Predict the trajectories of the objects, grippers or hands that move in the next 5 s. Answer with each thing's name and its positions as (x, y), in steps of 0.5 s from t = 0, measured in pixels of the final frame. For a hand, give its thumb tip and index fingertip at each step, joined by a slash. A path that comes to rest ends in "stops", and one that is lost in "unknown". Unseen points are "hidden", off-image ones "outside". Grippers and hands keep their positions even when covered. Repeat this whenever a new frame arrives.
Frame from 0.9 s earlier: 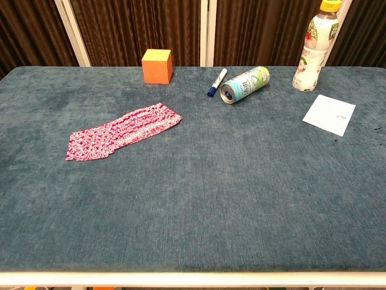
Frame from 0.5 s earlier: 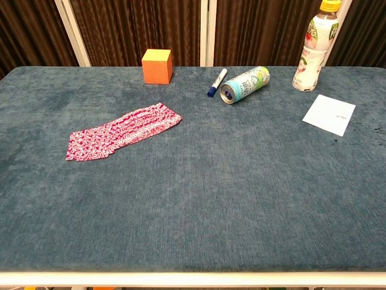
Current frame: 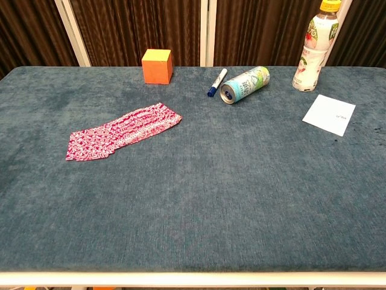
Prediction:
red patterned playing card: (81, 146) (81, 146) (81, 146) (81, 146) (76, 139) (58, 128) (47, 124) stops
red patterned playing card: (92, 144) (92, 144) (92, 144) (92, 144) (92, 144) (92, 144) (92, 144) (92, 144) (92, 144) (94, 150) (111, 176)
red patterned playing card: (95, 144) (95, 144) (95, 144) (95, 144) (95, 144) (95, 144) (95, 144) (95, 144) (95, 144) (96, 147) (99, 153)
left robot hand: outside (0, 149)/(17, 120) (42, 161)/(71, 134) (56, 168)/(85, 146) (53, 166)/(81, 145) (36, 152)/(61, 134) (40, 144)/(63, 125) (72, 154)/(97, 134) (73, 152)/(97, 132) (69, 166)/(96, 144) (77, 197)/(110, 172)

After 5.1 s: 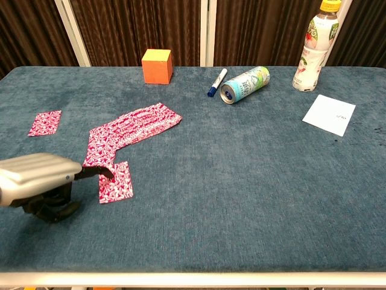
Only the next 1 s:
red patterned playing card: (115, 182) (132, 208) (132, 208)
left robot hand: (80, 204)/(113, 178) (89, 223)/(128, 195) (16, 125)/(37, 105)

